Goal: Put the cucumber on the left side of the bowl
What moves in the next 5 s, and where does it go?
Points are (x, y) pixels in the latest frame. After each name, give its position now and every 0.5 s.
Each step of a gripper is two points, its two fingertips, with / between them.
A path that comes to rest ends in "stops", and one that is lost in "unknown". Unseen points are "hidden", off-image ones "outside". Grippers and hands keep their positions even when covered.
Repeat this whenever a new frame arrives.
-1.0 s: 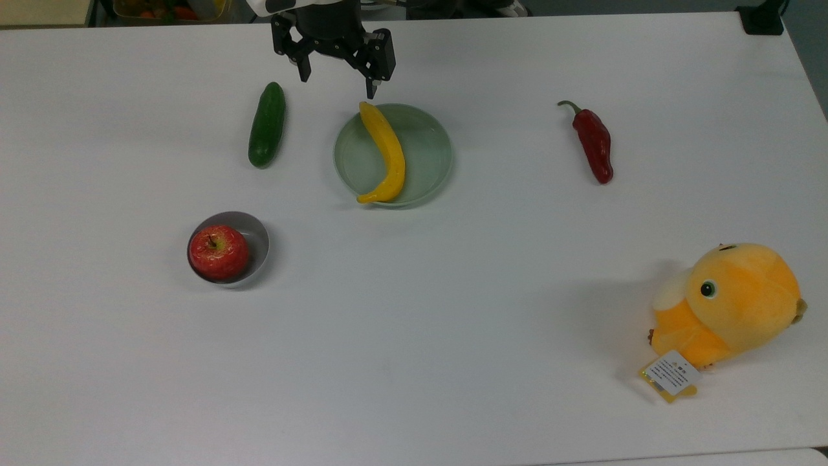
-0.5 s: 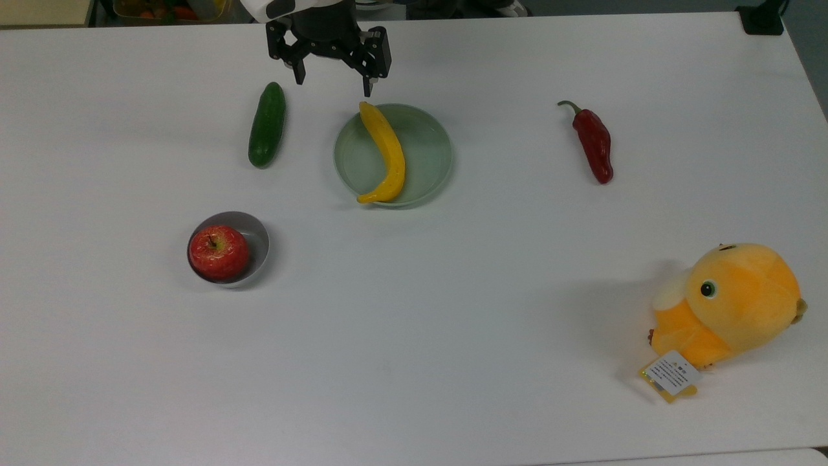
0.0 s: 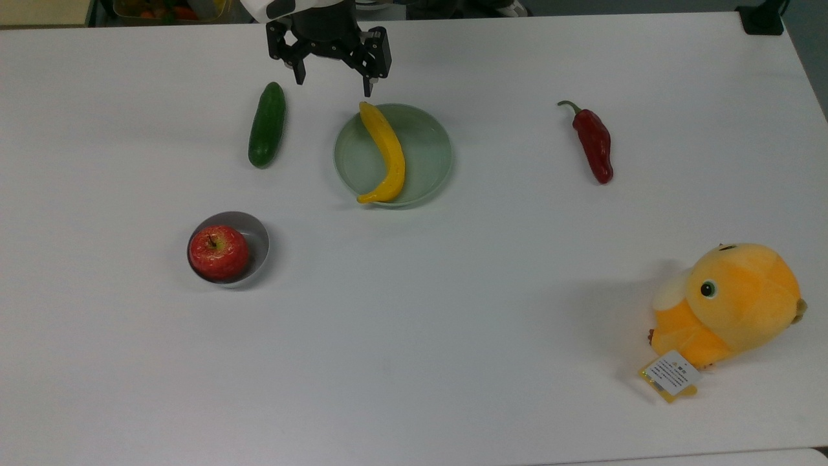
green cucumber: (268, 124) (268, 124) (268, 124) (268, 124) (268, 124) (268, 124) (266, 126) (255, 140) (276, 167) (314, 199) (310, 235)
gripper: (304, 80)/(365, 90) (307, 81)/(368, 91) (289, 78)/(348, 89) (245, 73)/(302, 85) (233, 93)/(287, 103) (241, 108)/(292, 116) (255, 123)/(281, 127) (242, 140)/(269, 145) (259, 169)/(288, 172) (298, 201)/(328, 203) (298, 236)/(327, 238)

